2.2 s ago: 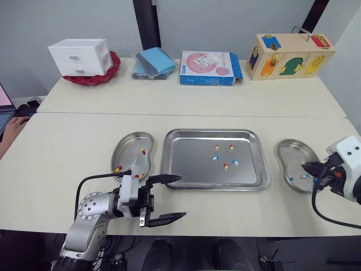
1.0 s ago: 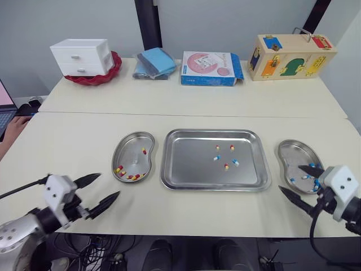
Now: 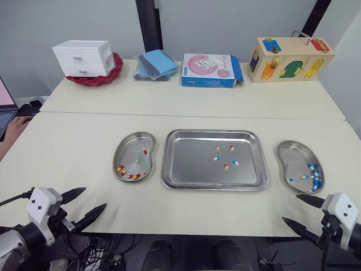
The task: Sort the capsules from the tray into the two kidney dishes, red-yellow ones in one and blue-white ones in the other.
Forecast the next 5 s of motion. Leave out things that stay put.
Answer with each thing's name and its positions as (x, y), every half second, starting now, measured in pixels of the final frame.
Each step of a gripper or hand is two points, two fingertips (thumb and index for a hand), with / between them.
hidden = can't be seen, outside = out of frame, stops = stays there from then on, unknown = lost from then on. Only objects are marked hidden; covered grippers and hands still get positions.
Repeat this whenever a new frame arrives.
left gripper: (86, 188)/(107, 204) (105, 185)/(123, 205) (123, 183)/(138, 205) (133, 181)/(147, 205) (145, 179)/(159, 205) (167, 174)/(180, 197) (192, 168)/(203, 187) (217, 162)/(226, 176) (226, 163)/(232, 173) (231, 167)/(234, 171) (222, 161)/(225, 167)
right gripper: (296, 195)/(281, 217) (294, 196)/(279, 217) (292, 196)/(277, 218) (287, 194)/(272, 216) (276, 182)/(260, 204) (271, 180)/(254, 201) (268, 182)/(250, 202) (265, 183)/(246, 202) (263, 183)/(245, 202) (263, 183)/(244, 202) (259, 182)/(242, 204)

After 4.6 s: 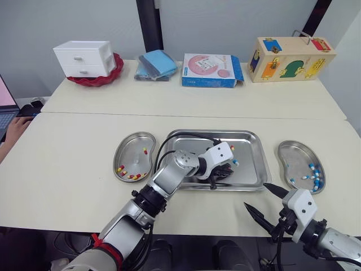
left gripper: (231, 167)/(234, 171) (220, 160)/(222, 165) (143, 153)/(147, 157) (132, 152)/(144, 162) (118, 156)/(137, 171) (96, 178)/(115, 195) (100, 191)/(118, 209) (142, 180)/(155, 206) (156, 175)/(168, 200) (162, 173)/(176, 198) (165, 173)/(179, 199)
right gripper: (263, 183)/(244, 202) (258, 182)/(241, 204) (217, 176)/(210, 209) (215, 174)/(207, 205) (226, 171)/(217, 201) (292, 174)/(278, 197) (339, 188)/(325, 211) (328, 189)/(316, 213) (279, 174)/(272, 202) (249, 164)/(245, 190) (231, 158)/(229, 178)

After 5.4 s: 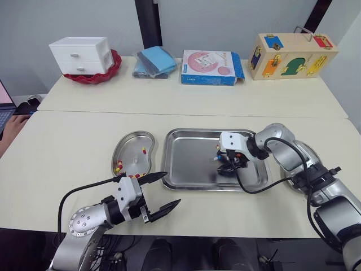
blue-white capsule: (217, 158) (216, 164) (232, 163) (290, 169) (311, 171) stops
left gripper: (168, 173)/(181, 199) (168, 173)/(180, 199) (172, 178)/(180, 208) (178, 175)/(183, 208) (175, 170)/(182, 202) (113, 178)/(130, 196) (82, 192)/(103, 204) (87, 193)/(108, 207) (122, 172)/(141, 192) (185, 145)/(199, 164) (212, 137)/(222, 153)
right gripper: (217, 153)/(217, 169) (217, 161)/(216, 165) (234, 160)/(232, 164) (292, 167)/(290, 170) (323, 165)/(308, 173) (312, 173)/(293, 191) (326, 189)/(307, 206) (303, 185)/(286, 204) (270, 174)/(253, 195) (258, 176)/(240, 195) (259, 176)/(239, 191)
human hand: (9, 121)/(18, 115) (10, 121)/(19, 115) (11, 120)/(20, 114) (10, 122)/(19, 116) (10, 123)/(19, 117) (11, 123)/(20, 117) (12, 122)/(21, 117) (11, 123)/(20, 118) (16, 120)/(26, 115) (11, 123)/(20, 117) (11, 123)/(20, 117)

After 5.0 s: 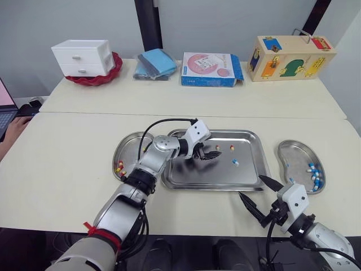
red-yellow capsule: (218, 148) (218, 148) hidden hidden hidden hidden (130, 159) stops
left gripper: (212, 137)/(222, 153) (216, 141)/(223, 154) (217, 144)/(220, 148) (190, 135)/(194, 139) (149, 139)/(159, 145) (121, 141)/(138, 151) (96, 175)/(115, 189) (87, 197)/(108, 210) (102, 198)/(120, 215) (142, 183)/(157, 208) (161, 180)/(174, 208)
right gripper: (259, 176)/(239, 191) (260, 178)/(239, 193) (259, 179)/(238, 195) (247, 176)/(231, 198) (225, 172)/(215, 200) (212, 170)/(205, 201) (262, 172)/(249, 197) (329, 187)/(311, 206) (340, 192)/(322, 212) (336, 205)/(319, 226) (318, 206)/(302, 230)
human hand: (11, 123)/(20, 117) (11, 123)/(20, 117) (8, 124)/(15, 120) (0, 130)/(2, 126) outside outside outside outside outside outside outside

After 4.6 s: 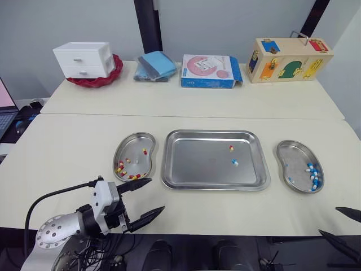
blue-white capsule: (235, 163) (235, 163) (237, 163) (237, 163) (244, 161) (281, 159) (298, 174) (291, 177) stops
left gripper: (152, 180)/(165, 207) (164, 180)/(176, 208) (170, 176)/(183, 204) (173, 174)/(186, 203) (174, 174)/(186, 204) (180, 174)/(189, 208) (186, 174)/(193, 212) (146, 171)/(162, 193) (78, 202)/(102, 212) (85, 199)/(107, 211) (104, 190)/(124, 205)
right gripper: (335, 208)/(318, 229) (314, 205)/(298, 230) (257, 163)/(243, 180) (238, 156)/(229, 165) (243, 160)/(241, 164) (282, 156)/(279, 159) (309, 164)/(301, 167) (301, 166)/(279, 181) (328, 202)/(312, 223) (306, 192)/(289, 213) (286, 183)/(269, 204)

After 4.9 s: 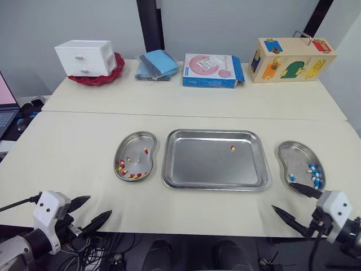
red-yellow capsule: (232, 148) (232, 148) (233, 148) (234, 148) (233, 148) (233, 148) hidden hidden hidden hidden (130, 168)
left gripper: (91, 196)/(112, 211) (156, 165)/(172, 183) (208, 143)/(218, 160) (229, 139)/(235, 150) (232, 141)/(238, 151) (236, 144)/(241, 152) (218, 147)/(222, 152) (169, 148)/(173, 152) (134, 151)/(138, 154) (123, 155)/(137, 164) (117, 158)/(136, 171)
right gripper: (288, 183)/(271, 205) (276, 182)/(257, 202) (266, 181)/(246, 199) (264, 182)/(242, 198) (263, 182)/(241, 198) (263, 183)/(240, 198) (253, 182)/(233, 200) (229, 180)/(216, 207) (210, 178)/(204, 210) (216, 178)/(208, 208) (219, 178)/(211, 207)

